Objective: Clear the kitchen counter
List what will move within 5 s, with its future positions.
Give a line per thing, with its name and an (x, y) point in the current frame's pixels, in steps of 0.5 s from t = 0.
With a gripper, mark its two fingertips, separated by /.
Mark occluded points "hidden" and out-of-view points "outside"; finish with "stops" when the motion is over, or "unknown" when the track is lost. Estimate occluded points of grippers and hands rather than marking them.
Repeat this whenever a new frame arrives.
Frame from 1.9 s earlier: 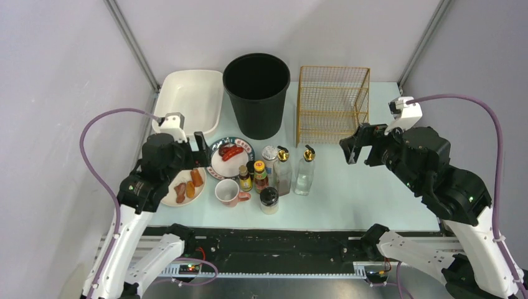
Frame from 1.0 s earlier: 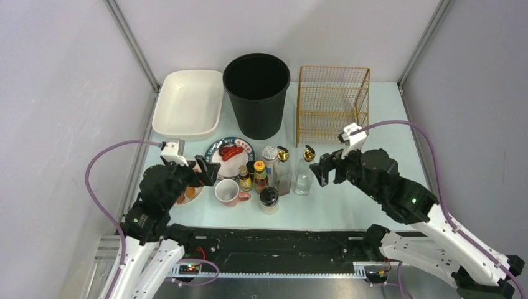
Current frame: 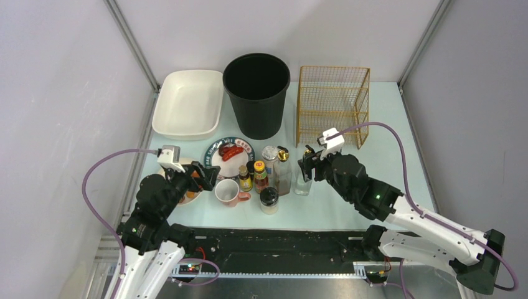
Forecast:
clear glass bottle with gold spout: (305, 173) (306, 173) (306, 174) (312, 170) (323, 144) (325, 111) (321, 83) (317, 53) (316, 55) (314, 59) (311, 78)
robot's right gripper: (299, 160)/(318, 152) (300, 162)/(312, 156) (305, 161)/(312, 157) (309, 158)/(316, 154) (322, 128)/(331, 124) (329, 93)/(337, 90) (321, 60)/(329, 57) (318, 30)/(326, 26) (316, 32)/(323, 28) (312, 38)/(318, 34) (309, 61)/(315, 58)

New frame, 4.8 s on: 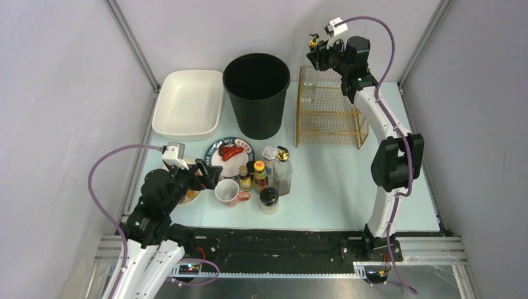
clear glass bottle with gold spout: (310, 74) (312, 85) stops
robot's right gripper: (309, 54)/(315, 51) (311, 68)/(317, 66) (312, 71)/(320, 68) (315, 70)/(333, 62) (313, 105)/(334, 91) (316, 148)/(335, 129) (301, 179)/(317, 160) (287, 172)/(305, 155) (278, 166)/(294, 152) (274, 164)/(286, 154) (276, 159)/(283, 154)

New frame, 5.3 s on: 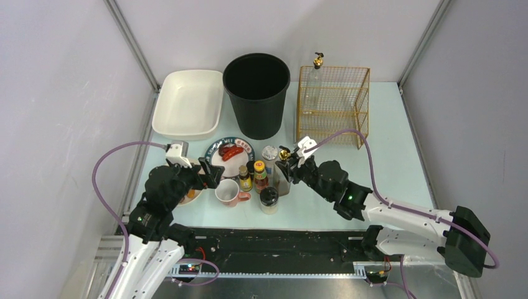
gold-spout glass bottle with brown liquid: (282, 174) (303, 171) (324, 146) (343, 108) (347, 73) (344, 57) (342, 57) (340, 55) (339, 54) (332, 71) (328, 85)
robot's right gripper: (277, 160)/(284, 155) (298, 158)/(305, 152) (318, 131)/(327, 126) (342, 86)/(351, 83) (351, 47)/(360, 44) (347, 31)/(355, 28) (344, 30)/(351, 28) (342, 27)/(350, 25) (340, 25)/(348, 23) (331, 54)/(337, 52) (330, 65)/(336, 63)

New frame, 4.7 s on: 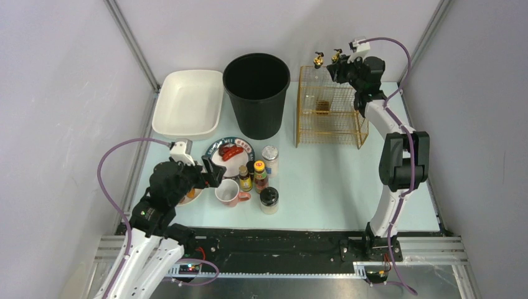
robot's right gripper: (329, 65)/(335, 64) (330, 63)/(337, 61) (327, 66)/(333, 64) (330, 68)/(337, 66) (331, 69)/(340, 67) (331, 69)/(349, 66) (331, 85)/(352, 82) (289, 139)/(307, 129) (277, 151)/(297, 143) (281, 147)/(301, 145) (266, 171)/(286, 164)

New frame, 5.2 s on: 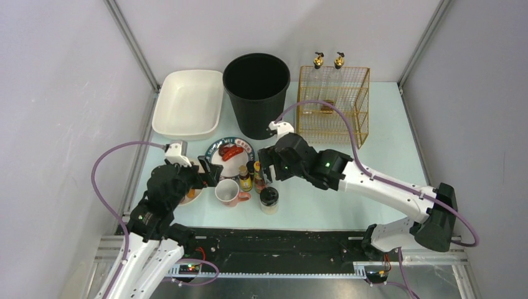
red sauce bottle with yellow cap: (261, 178) (261, 178) (261, 178) (261, 178) (267, 178) (272, 170) (301, 148) (314, 119) (317, 96) (316, 90) (314, 108)
robot's right gripper: (261, 173)/(281, 165) (252, 172)/(268, 164) (254, 170)/(264, 165) (255, 169)/(263, 164) (262, 169)/(270, 164) (271, 160)/(280, 155) (301, 132)/(310, 130) (320, 97)/(330, 96) (323, 68)/(332, 68) (316, 73)/(325, 72) (312, 94)/(321, 93)

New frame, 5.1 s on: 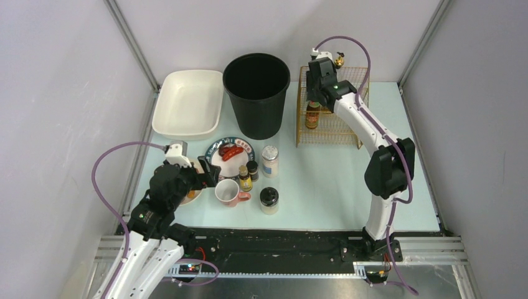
white shaker jar with blue label: (270, 161) (270, 161) (270, 161) (270, 161) (270, 161) (270, 161) (270, 161) (271, 161) (281, 155) (318, 130) (343, 116)
robot's right gripper: (312, 94)/(320, 94) (312, 94)/(322, 94) (312, 90)/(331, 90) (281, 120)/(304, 113) (256, 149)/(280, 142) (258, 157)/(281, 150) (261, 161)/(282, 155) (265, 160)/(279, 156) (274, 154)/(288, 149) (314, 128)/(331, 126) (347, 99)/(364, 101)

